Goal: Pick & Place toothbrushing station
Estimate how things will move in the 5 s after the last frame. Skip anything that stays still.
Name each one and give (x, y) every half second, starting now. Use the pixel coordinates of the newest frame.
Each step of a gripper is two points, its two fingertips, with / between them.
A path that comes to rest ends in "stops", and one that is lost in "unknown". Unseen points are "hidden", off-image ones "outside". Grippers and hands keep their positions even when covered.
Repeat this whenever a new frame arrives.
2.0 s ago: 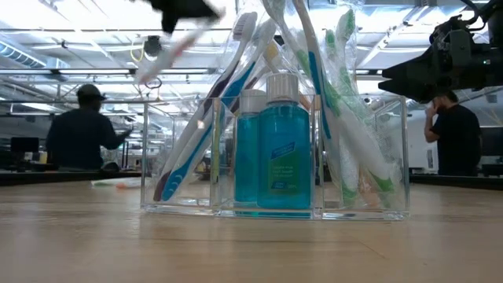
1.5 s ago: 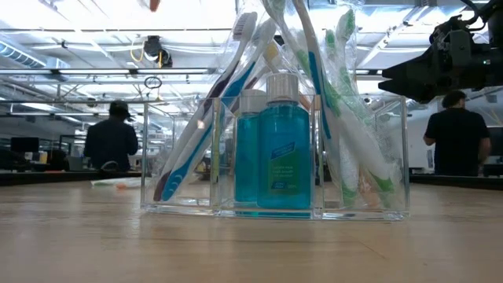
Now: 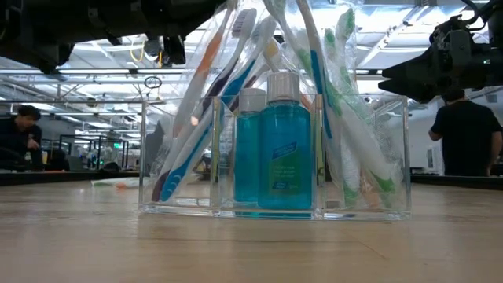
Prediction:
wrapped orange toothbrush: (200, 75) (195, 43) (198, 79) (207, 106) (208, 108) stops
robot's left gripper: outside outside outside (238, 33)/(238, 33) (237, 41)/(238, 34) (234, 24)/(235, 0) (194, 28)/(206, 19) (179, 101)/(192, 98) (163, 151)/(175, 149) (176, 162)/(186, 164) (175, 172)/(185, 176)

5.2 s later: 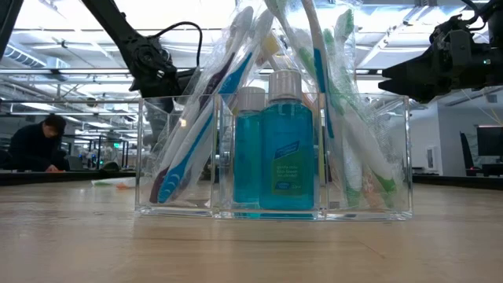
wrapped green toothbrush: (132, 182) (134, 182) (144, 166) (180, 83) (173, 21) (176, 28) (190, 52) (191, 73) (191, 92) (189, 103) (186, 108)
clear acrylic organizer with toiletries: (273, 157) (273, 157) (273, 157) (273, 157) (273, 157) (273, 157) (273, 157) (273, 157) (271, 157) (262, 157) (257, 157)
robot's left gripper: (176, 174)/(185, 177) (179, 179)/(185, 181) (186, 171)/(188, 172) (217, 51)/(217, 49) outside outside outside outside (215, 21)/(216, 18) (212, 50)/(213, 48) (213, 61)/(219, 46)

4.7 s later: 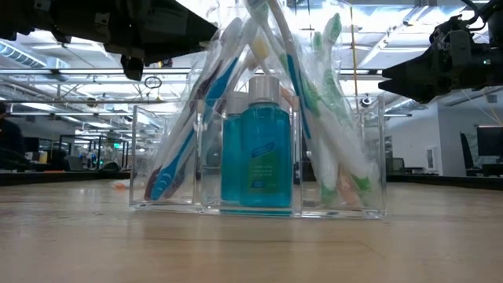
wrapped orange toothbrush: (152, 185) (152, 185) (152, 185) (152, 185) (152, 185) (152, 185) (153, 185) (154, 185) (153, 177) (154, 134) (146, 45)
robot's left gripper: (212, 50)/(214, 45) (215, 50)/(222, 31) outside (177, 5)/(195, 2) (217, 47)/(230, 39) (190, 136)/(203, 134) (184, 176)/(198, 178) (177, 180)/(187, 181) (179, 180)/(184, 181) (199, 131)/(199, 131) outside

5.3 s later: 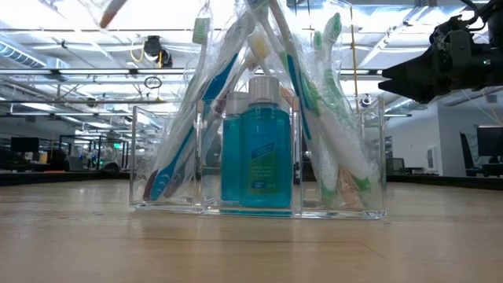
wrapped orange toothbrush: (115, 8) (145, 22) (182, 44) (194, 67) (187, 94) (181, 106) (179, 99) stops
clear acrylic organizer with toiletries: (257, 157) (257, 157) (257, 157) (257, 157) (256, 157) (251, 157) (247, 157) stops
robot's left gripper: outside outside outside outside outside (231, 41)/(231, 40) (229, 16)/(228, 3) outside outside (129, 14)/outside (111, 41)/(91, 20)

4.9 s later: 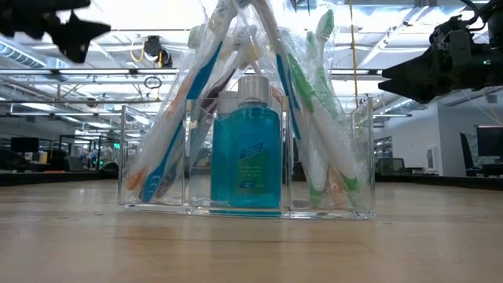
robot's left gripper: (112, 28)/(92, 5) (106, 46)/(79, 25) (118, 69)/(100, 53) (124, 76)/(110, 62) (125, 74)/(112, 60) stops

